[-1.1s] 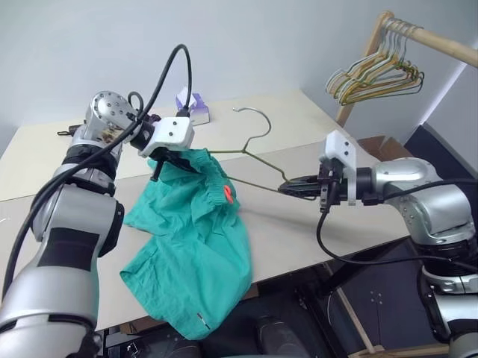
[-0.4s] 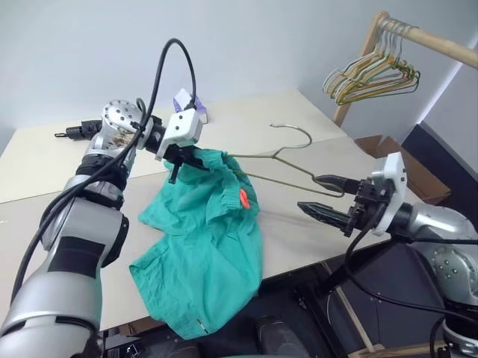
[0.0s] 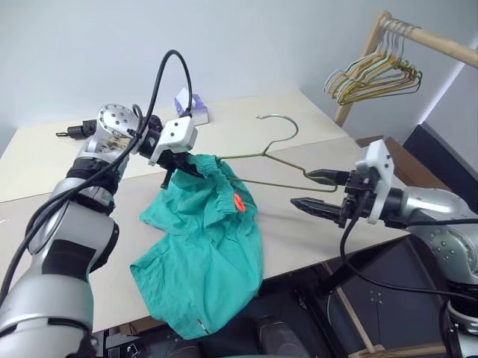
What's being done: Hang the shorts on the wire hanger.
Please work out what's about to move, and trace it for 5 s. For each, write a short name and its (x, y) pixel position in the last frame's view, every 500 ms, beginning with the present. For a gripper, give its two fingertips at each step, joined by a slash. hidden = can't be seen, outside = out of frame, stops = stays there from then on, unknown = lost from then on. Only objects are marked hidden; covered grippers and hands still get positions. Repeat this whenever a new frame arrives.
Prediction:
teal shorts: (203, 246) (199, 251) (197, 254) (195, 256) (194, 254) (193, 250) (192, 247) (198, 245) (210, 239) (218, 235) (222, 231)
olive green wire hanger: (258, 162) (253, 169) (252, 175) (246, 178) (240, 169) (234, 154) (229, 141) (222, 147) (217, 155) (213, 161) (217, 165)
left gripper: (204, 177)/(205, 173) (202, 186)/(204, 181) (204, 193)/(206, 188) (200, 197)/(201, 192) (195, 192)/(196, 188) (190, 183)/(191, 178) (187, 175)/(187, 171) (180, 181)/(182, 177) (176, 187)/(178, 182) (172, 189)/(173, 185) (172, 189)/(174, 185)
right gripper: (290, 200)/(305, 175) (289, 219)/(297, 191) (291, 231)/(296, 200) (297, 216)/(312, 192) (284, 215)/(297, 197) (252, 215)/(259, 205) (225, 210)/(227, 207) (249, 201)/(252, 198) (271, 187)/(274, 184) (279, 178)/(283, 175) (286, 172)/(290, 168)

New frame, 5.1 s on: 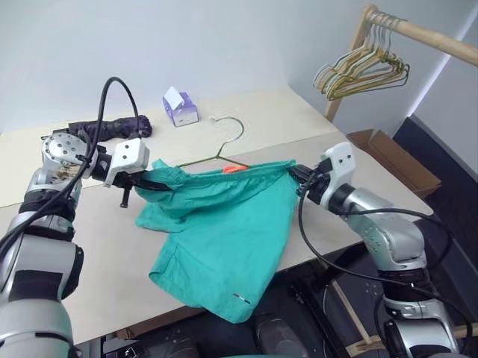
teal shorts: (223, 230) (229, 227) (238, 219) (246, 212) (252, 207) (268, 209) (348, 191) (413, 193) (428, 200) (429, 210) (427, 225)
olive green wire hanger: (218, 166) (222, 167) (232, 158) (243, 150) (249, 145) (304, 146) (417, 151) hidden hidden hidden hidden
left gripper: (173, 189)/(174, 185) (179, 192)/(181, 187) (189, 184)/(190, 180) (198, 178)/(199, 174) (209, 177)/(210, 172) (218, 145)/(203, 114) (247, 120)/(228, 100) (275, 108)/(250, 86) (277, 105)/(251, 83) (269, 112)/(242, 90) (245, 139)/(218, 116)
right gripper: (288, 170)/(291, 166) (288, 175)/(304, 160) (290, 173)/(306, 157) (291, 171)/(299, 161) (291, 174)/(294, 169) (323, 199)/(327, 195) (391, 197)/(395, 192) (450, 168)/(454, 164) (464, 177)/(469, 170) (449, 183)/(464, 172) (402, 199)/(428, 180)

